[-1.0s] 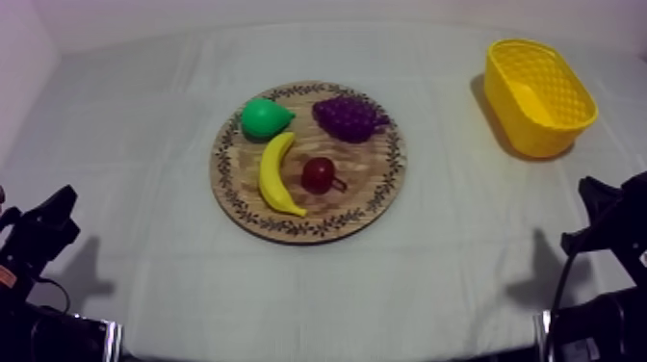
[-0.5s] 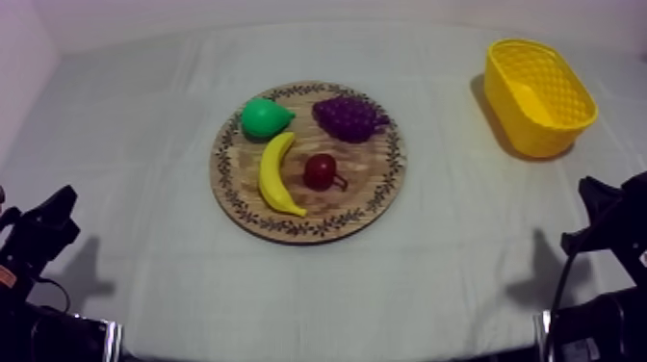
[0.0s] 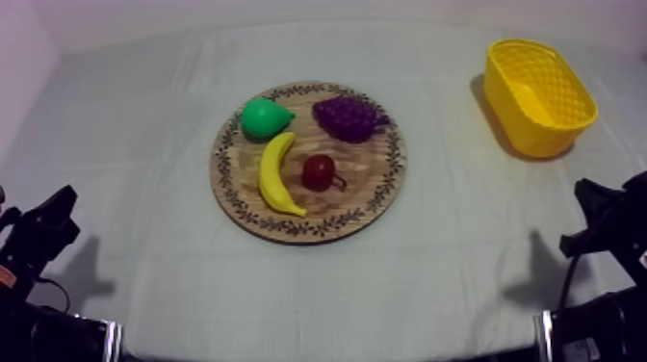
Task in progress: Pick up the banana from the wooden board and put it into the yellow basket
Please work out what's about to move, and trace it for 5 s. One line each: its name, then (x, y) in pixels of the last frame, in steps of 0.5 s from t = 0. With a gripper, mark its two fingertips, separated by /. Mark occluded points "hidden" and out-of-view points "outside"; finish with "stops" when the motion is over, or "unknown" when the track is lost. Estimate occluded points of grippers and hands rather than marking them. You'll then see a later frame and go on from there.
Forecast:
robot's right gripper: (579, 185)/(580, 185) (607, 117)/(607, 117) outside outside (384, 27)/(385, 27) (331, 58)/(336, 58) (246, 118)/(322, 98) (234, 135)/(306, 119) (240, 162)/(304, 146) (246, 169)/(297, 156) (253, 168)/(290, 157)

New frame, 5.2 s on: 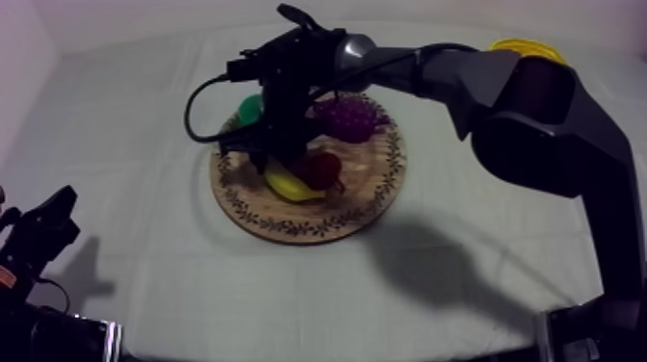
yellow banana: (285, 174) (283, 164) (360, 96) (457, 37) (546, 48) (553, 80) (538, 102) stops
green toy fruit: (261, 114) hidden hidden (305, 134) (287, 133) (297, 135) (302, 134) (290, 134) (301, 135) (296, 135) (295, 135)
robot's right gripper: (260, 167)/(285, 159) (255, 155)/(279, 147) (294, 84)/(321, 79) (435, 3)/(459, 6) (532, 23)/(551, 28) (537, 64)/(558, 69) (535, 62)/(571, 72) (552, 66)/(585, 71) (594, 102)/(612, 103) (605, 152)/(606, 152) (590, 189)/(591, 189)

